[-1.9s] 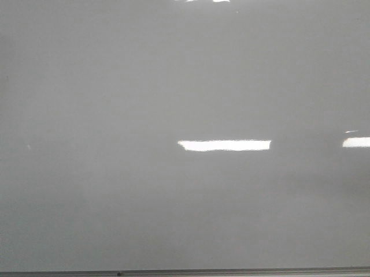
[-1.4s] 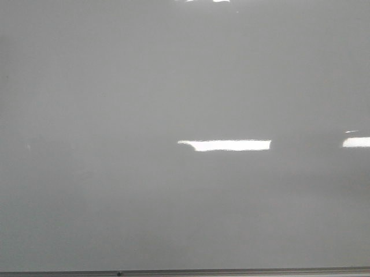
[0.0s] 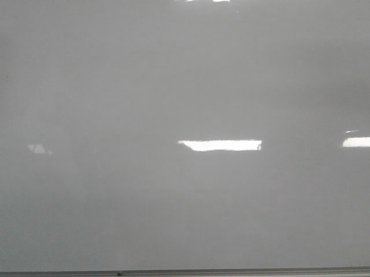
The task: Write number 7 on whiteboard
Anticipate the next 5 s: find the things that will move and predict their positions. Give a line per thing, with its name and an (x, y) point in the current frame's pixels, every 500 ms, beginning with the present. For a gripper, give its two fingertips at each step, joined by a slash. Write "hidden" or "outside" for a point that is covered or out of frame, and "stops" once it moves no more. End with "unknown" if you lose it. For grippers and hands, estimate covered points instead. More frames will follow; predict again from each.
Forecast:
whiteboard marker with red attachment: hidden hidden hidden hidden hidden hidden hidden hidden hidden (126, 55) (161, 94)
left gripper: outside outside outside outside outside outside outside outside outside (96, 104)/(111, 88) (123, 145)/(140, 130)

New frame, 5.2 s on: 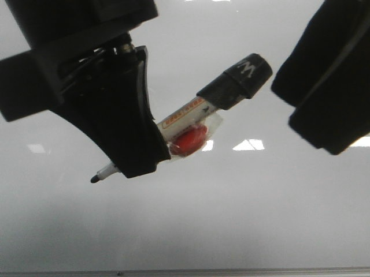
whiteboard marker with red attachment: (185, 119) (188, 117) (188, 117) (252, 108) (318, 100) (344, 86) (300, 62) (257, 39) (253, 19) (265, 64) (249, 83)
left gripper: (141, 172)/(159, 158) (144, 170)/(162, 156) (144, 169)/(161, 156) outside outside outside outside outside outside outside (3, 22)/(0, 12)
right gripper: (306, 137)/(282, 97) (218, 134)/(210, 97) (213, 116)/(201, 95) outside outside outside outside outside (267, 17)/(260, 7) (281, 61)/(275, 52) (274, 77)/(265, 65)

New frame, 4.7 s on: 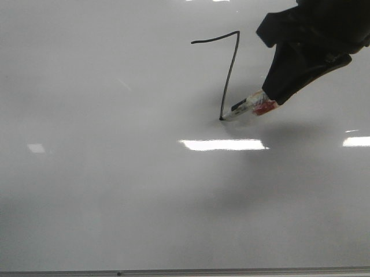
whiteboard marker with red attachment: (258, 102) (242, 69) (251, 61) (260, 54) (259, 57) (136, 37) hidden hidden hidden hidden hidden
left gripper: outside (3, 22)/(0, 12) (121, 67)/(129, 50) (238, 112)/(257, 89) (232, 104)/(249, 84) (112, 72)/(122, 59) outside outside outside outside outside
right gripper: (274, 98)/(269, 88) (274, 62)/(263, 49) (299, 47)/(279, 29) (324, 33)/(295, 10) (324, 35)/(295, 12) outside outside outside outside outside outside

